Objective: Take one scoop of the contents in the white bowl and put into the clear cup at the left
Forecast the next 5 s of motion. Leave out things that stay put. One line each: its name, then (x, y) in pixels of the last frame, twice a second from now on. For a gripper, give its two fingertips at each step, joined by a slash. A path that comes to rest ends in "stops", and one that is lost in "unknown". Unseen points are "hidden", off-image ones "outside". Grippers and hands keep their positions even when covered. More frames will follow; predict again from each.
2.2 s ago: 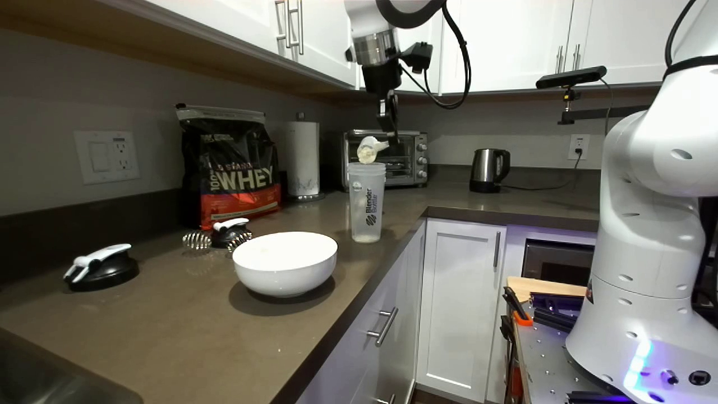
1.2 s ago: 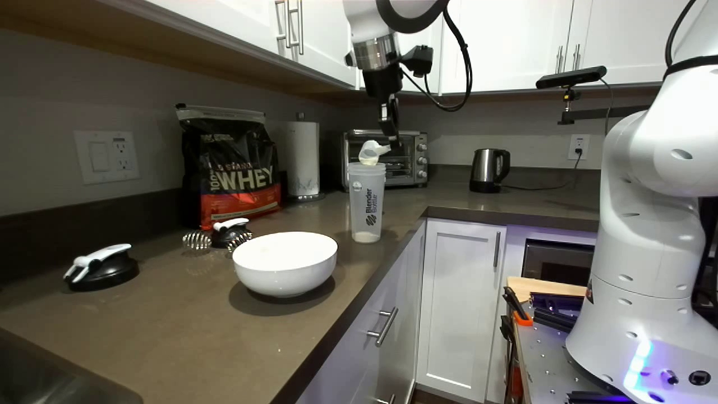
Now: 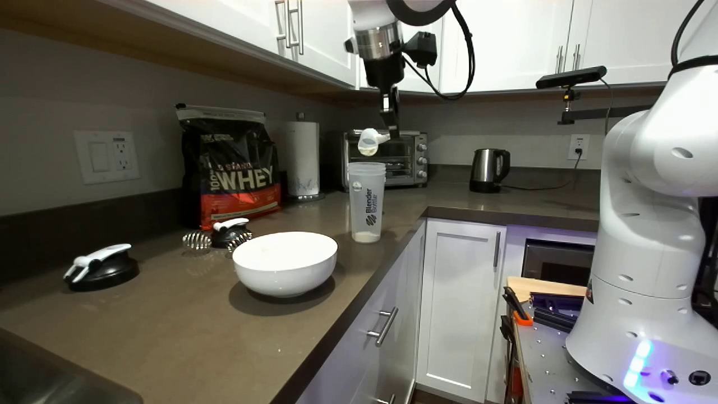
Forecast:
translucent white plastic scoop: (371, 140) (370, 136) (371, 138) (369, 143) (365, 145) (357, 143) (343, 139) (321, 141) (308, 164) (299, 192) (295, 220)
gripper: (395, 136)/(395, 137) (394, 132)/(394, 132) (396, 134)/(395, 135) (394, 139)/(394, 140) (391, 142)/(391, 142) (383, 143)/(382, 143) (370, 139)/(370, 139) (353, 140)/(352, 140) (343, 160)/(342, 160) (334, 188)/(334, 188) (329, 216)/(329, 216)

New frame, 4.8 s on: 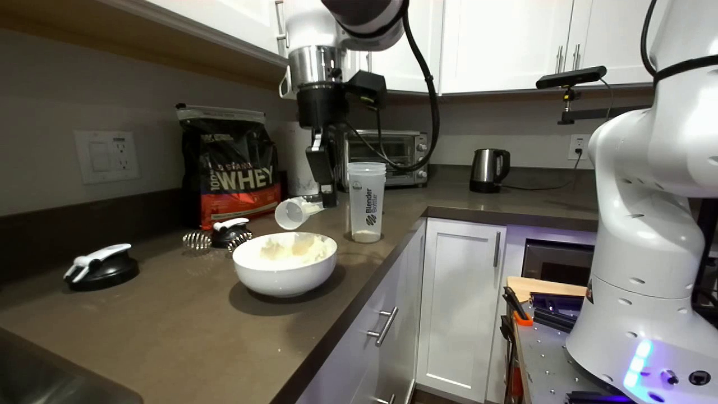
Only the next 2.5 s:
translucent white plastic scoop: (296, 212) (293, 229) (292, 238) (292, 243) stops
gripper: (331, 207)/(331, 207) (326, 223)/(326, 223) (323, 231)/(323, 231) (324, 236)/(323, 237) (322, 226)/(314, 233) (316, 206)/(303, 216)

